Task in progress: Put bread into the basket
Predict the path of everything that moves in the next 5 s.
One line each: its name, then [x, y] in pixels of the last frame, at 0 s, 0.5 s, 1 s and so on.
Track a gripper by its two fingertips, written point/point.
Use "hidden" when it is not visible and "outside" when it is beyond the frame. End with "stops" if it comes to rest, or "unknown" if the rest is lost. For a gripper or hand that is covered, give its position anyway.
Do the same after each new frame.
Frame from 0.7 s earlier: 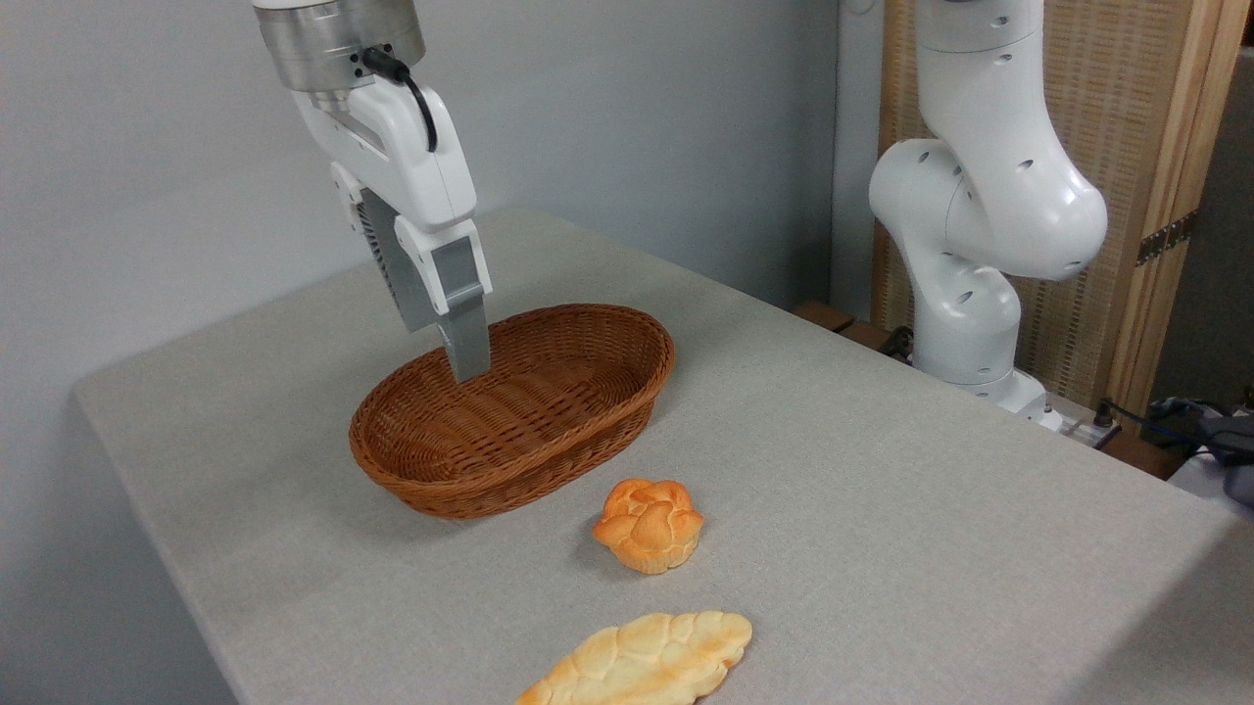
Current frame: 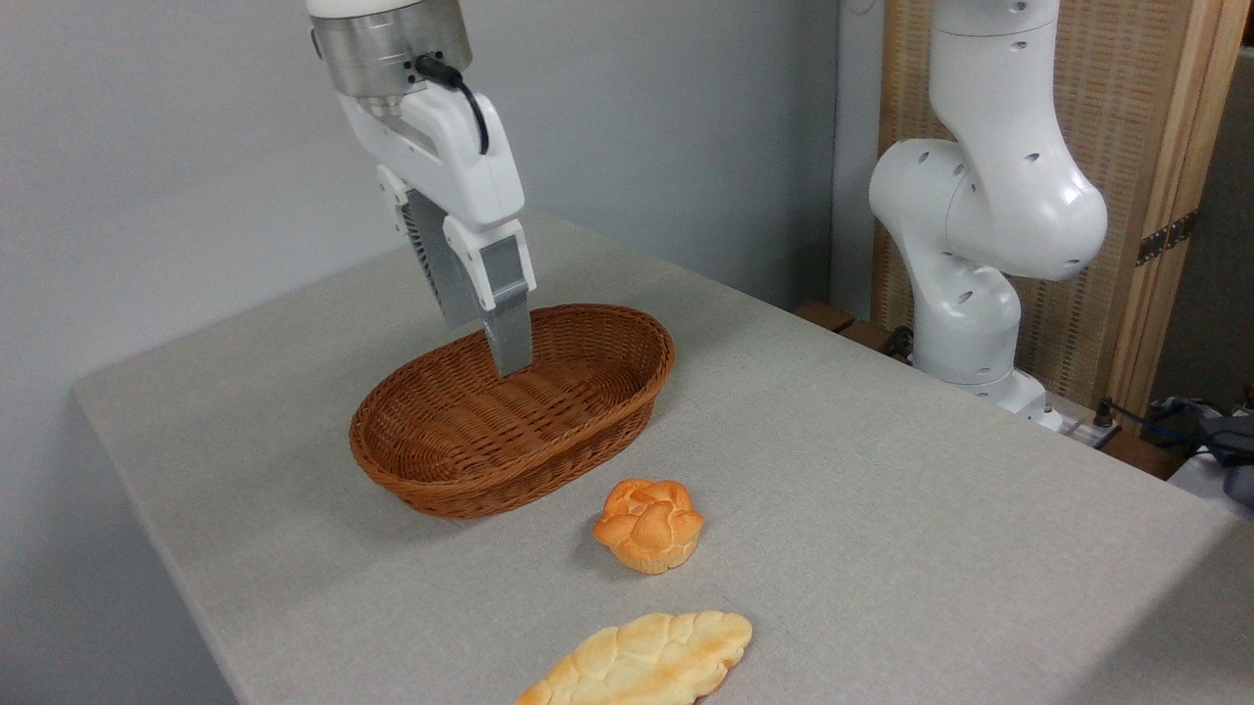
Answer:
round orange bread roll: [649, 525] [649, 525] [649, 525] [649, 525] [649, 525] [649, 522] [651, 519] [651, 520] [650, 517] [648, 512] [634, 494]
robot gripper: [515, 370]/[462, 323] [581, 388]/[525, 339] [633, 422]/[579, 368] [667, 479]/[625, 417] [685, 527]/[652, 461] [677, 548]/[650, 483] [672, 548]/[647, 484] [668, 540]/[649, 492] [665, 530]/[649, 494] [664, 523]/[647, 487] [651, 504]/[634, 468]

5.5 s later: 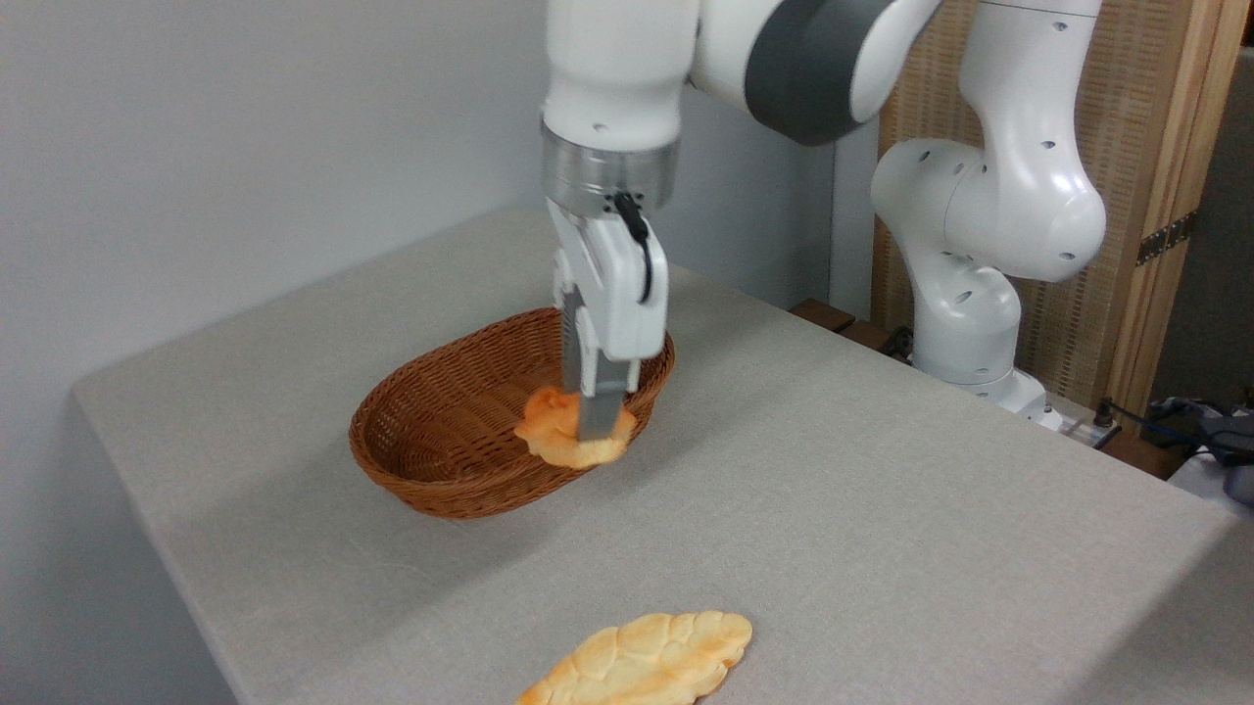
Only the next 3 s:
round orange bread roll: [574, 427] [535, 394] [537, 411] [539, 425] stops
robot gripper: [596, 437]/[578, 401] [551, 403]/[535, 368] [556, 411]/[534, 365] [560, 417]/[531, 362] [552, 406]/[519, 351] [543, 372]/[499, 325] [568, 380]/[519, 339]

